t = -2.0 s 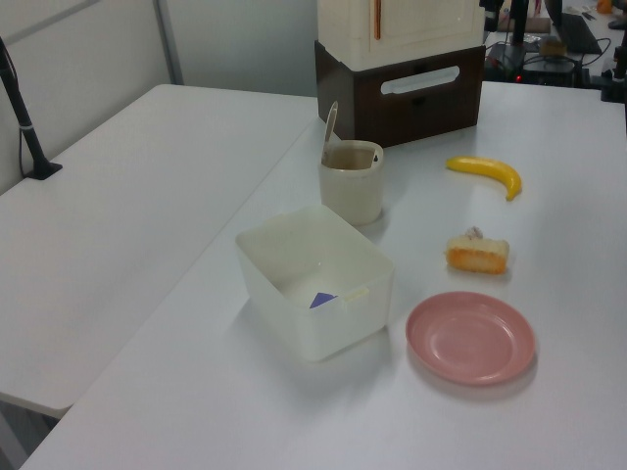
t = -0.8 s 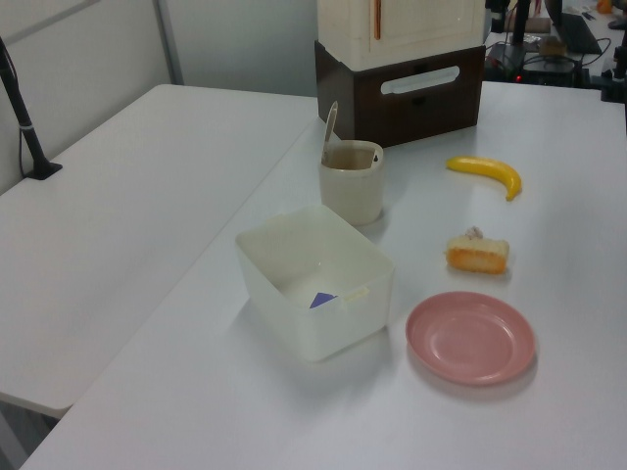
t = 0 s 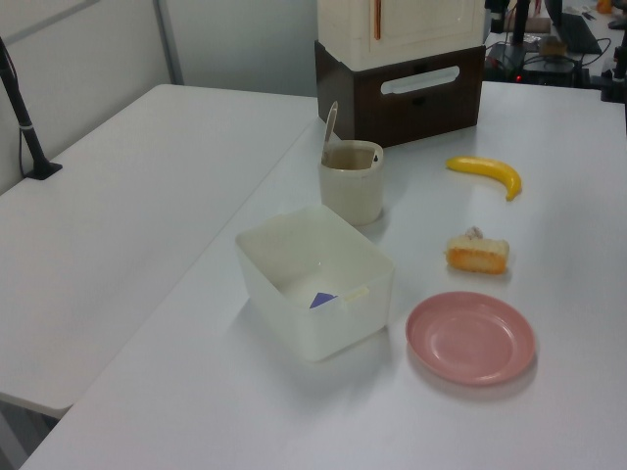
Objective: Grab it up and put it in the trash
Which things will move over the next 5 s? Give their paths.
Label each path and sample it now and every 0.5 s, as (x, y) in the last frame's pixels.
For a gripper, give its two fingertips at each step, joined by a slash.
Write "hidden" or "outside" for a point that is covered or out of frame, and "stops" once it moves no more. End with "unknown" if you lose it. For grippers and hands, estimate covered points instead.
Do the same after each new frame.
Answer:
gripper: (520, 18)/(496, 31) (520, 19)/(496, 32) (516, 23)/(494, 38) (514, 47)/(501, 67) (504, 93)/(497, 119) (500, 148)/(500, 176) (490, 195)/(493, 228) (485, 196)/(489, 229) (484, 205)/(489, 238) (479, 214)/(482, 231) (481, 227)/(481, 227)

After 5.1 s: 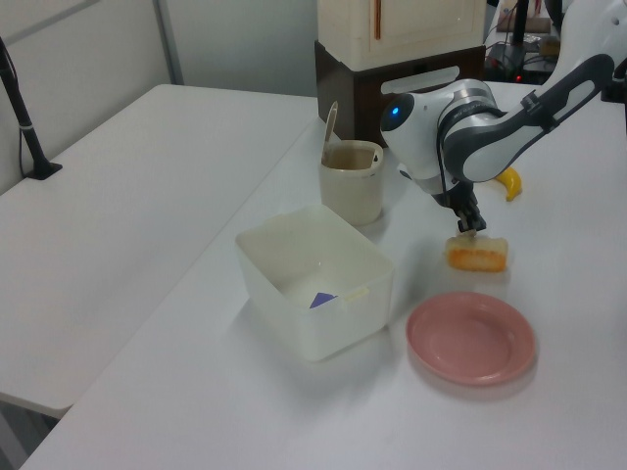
crumpled white paper ball: (466, 236) (462, 237) (459, 236) (458, 235) (455, 233) (445, 232) (433, 240) (428, 242) (427, 240) (426, 238) (425, 234)
gripper: (480, 226)/(480, 227) (473, 208)/(476, 232) (468, 208)/(476, 242) (471, 220)/(475, 239) (473, 230)/(473, 230) (457, 223)/(457, 224) (443, 224)/(446, 244) (429, 214)/(433, 239) (430, 213)/(434, 237) (433, 223)/(436, 235) (435, 227)/(435, 228)

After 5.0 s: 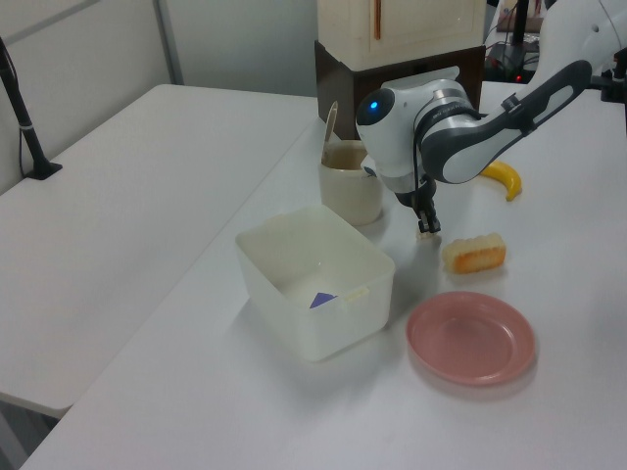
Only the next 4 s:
crumpled white paper ball: (425, 235) (404, 176) (379, 139) (355, 141) (353, 144) hidden hidden hidden hidden
gripper: (435, 227)/(435, 229) (417, 181)/(417, 183) (391, 127)/(391, 129) (364, 144)/(363, 145) (370, 134)/(361, 147) (385, 82)/(362, 99) (473, 15)/(450, 33) (501, 16)/(475, 29) (505, 16)/(478, 25)

